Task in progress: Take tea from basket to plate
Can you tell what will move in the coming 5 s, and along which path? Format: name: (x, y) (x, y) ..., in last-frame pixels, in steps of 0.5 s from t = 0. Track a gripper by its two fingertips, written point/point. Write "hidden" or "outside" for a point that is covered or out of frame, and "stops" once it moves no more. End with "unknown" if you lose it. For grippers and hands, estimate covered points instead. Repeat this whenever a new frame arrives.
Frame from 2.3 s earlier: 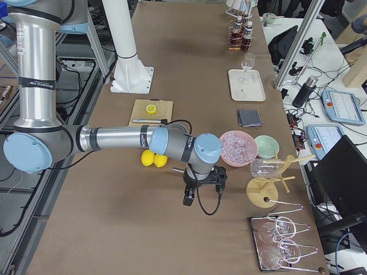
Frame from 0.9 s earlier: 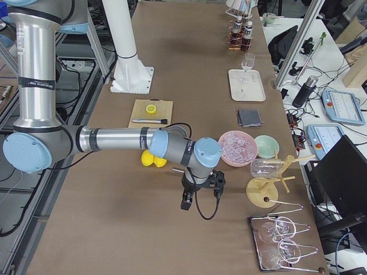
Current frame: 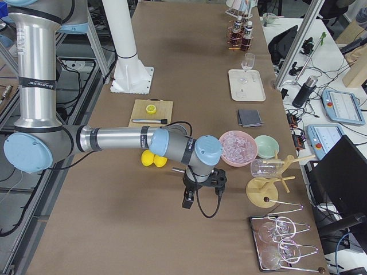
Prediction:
robot's left gripper: outside/(208, 2) outside/(208, 2) outside/(207, 2) outside/(207, 2) outside/(207, 2) outside/(208, 1) outside/(208, 1) outside/(215, 2) outside/(223, 5) outside outside

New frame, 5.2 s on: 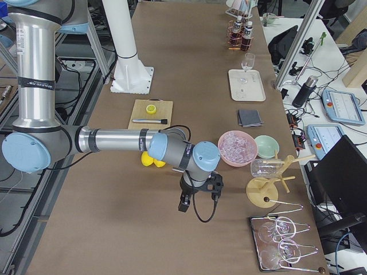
copper wire basket: (240, 33) (240, 33) (240, 33) (239, 31) (237, 26) (232, 24) (226, 25) (215, 35) (208, 44) (203, 52) (199, 58)
tea bottle with white cap: (247, 37) (247, 37) (247, 37) (247, 34) (246, 29) (240, 28) (234, 28) (223, 39) (216, 48) (212, 56) (208, 62)
tea bottle with white cap: (236, 32) (236, 32) (236, 32) (235, 29) (232, 23) (226, 22) (220, 22) (210, 32) (203, 41) (198, 49) (194, 55)
tea bottle with white cap: (244, 27) (244, 27) (244, 27) (243, 25) (241, 18) (237, 17) (232, 16) (222, 26) (215, 35) (210, 42) (205, 47)
robot's left gripper: outside (250, 2)/(239, 4) (248, 3)/(240, 5) (247, 1)/(244, 2) outside outside outside (222, 3)/(219, 3) (215, 12)/(212, 11) (211, 20)/(207, 20) (207, 25)/(203, 25)
robot's right gripper: (185, 187)/(181, 207) (185, 187)/(181, 207) (185, 186)/(181, 207) (186, 186)/(182, 207) (186, 186)/(182, 206) (186, 186)/(182, 206) (186, 186)/(182, 206) (187, 186)/(183, 206) (187, 186)/(183, 206) (187, 186)/(183, 206) (204, 169)/(202, 188)

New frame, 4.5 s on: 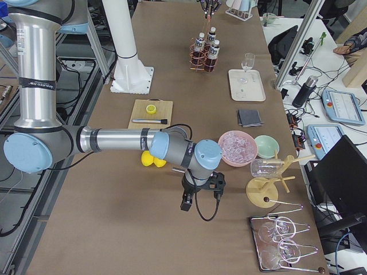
copper wire basket: (203, 53) (199, 58) (197, 63) (196, 66) stops
tea bottle with white cap: (212, 57) (208, 62) (205, 67) stops
tea bottle with white cap: (198, 50) (193, 55) (191, 59) (190, 62) stops
tea bottle with white cap: (209, 43) (205, 47) (203, 51) (202, 55) hidden hidden hidden hidden hidden hidden hidden
robot's left gripper: (210, 21)/(207, 20) (206, 26)/(203, 26) (203, 31)/(200, 31) (203, 35)/(200, 35) stops
robot's right gripper: (187, 186)/(183, 206) (207, 165)/(204, 184) (221, 123)/(216, 136) (223, 102)/(217, 113) (221, 91)/(214, 102) (214, 76)/(209, 88) (216, 59)/(208, 69) (219, 52)/(210, 61) (213, 54)/(207, 61) (209, 55)/(204, 60) (208, 55)/(204, 60)

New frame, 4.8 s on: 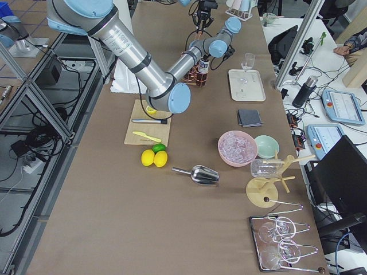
copper wire basket: (196, 68) (196, 68) (196, 68) (198, 64) (202, 56) (206, 45) (210, 36) (217, 29) (223, 26) (228, 28) (232, 29)
tea bottle with white cap: (202, 71) (208, 65) (213, 59) (230, 64) (246, 70) (247, 76) (242, 80) stops
tea bottle with white cap: (189, 64) (189, 64) (189, 64) (192, 60) (196, 52) (202, 42) (206, 33) (213, 26) (218, 23) (222, 25) (227, 27)
tea bottle with white cap: hidden hidden (201, 57) (203, 53) (207, 47) (211, 36) (213, 28) (221, 22) (227, 19) (232, 21) (237, 23)
robot's left gripper: (202, 36)/(199, 35) (202, 36)/(199, 35) (202, 36)/(199, 35) (202, 33)/(199, 33) (208, 21)/(204, 21) (212, 11)/(209, 11) outside outside outside outside (241, 1)/(238, 1)
robot's right gripper: (209, 55)/(204, 60) (208, 56)/(205, 59) (220, 46)/(216, 50) (238, 39)/(234, 44) (251, 54)/(248, 59) (250, 63)/(248, 68) (245, 67)/(245, 72) (246, 66)/(245, 72) (244, 52)/(242, 65) (226, 72)/(224, 86) (199, 130)/(199, 147)

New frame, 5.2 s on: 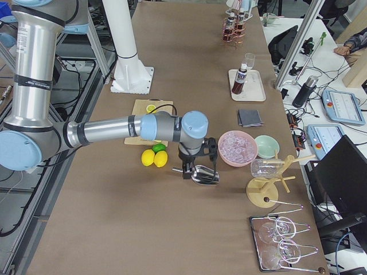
robot's left gripper: outside/(238, 1) outside outside outside outside outside outside outside outside outside/(208, 1) outside/(207, 1)
robot's right gripper: (184, 156)/(185, 175) (168, 191)/(169, 213) (166, 197)/(167, 220) (165, 197)/(166, 220) (163, 198)/(163, 221) stops

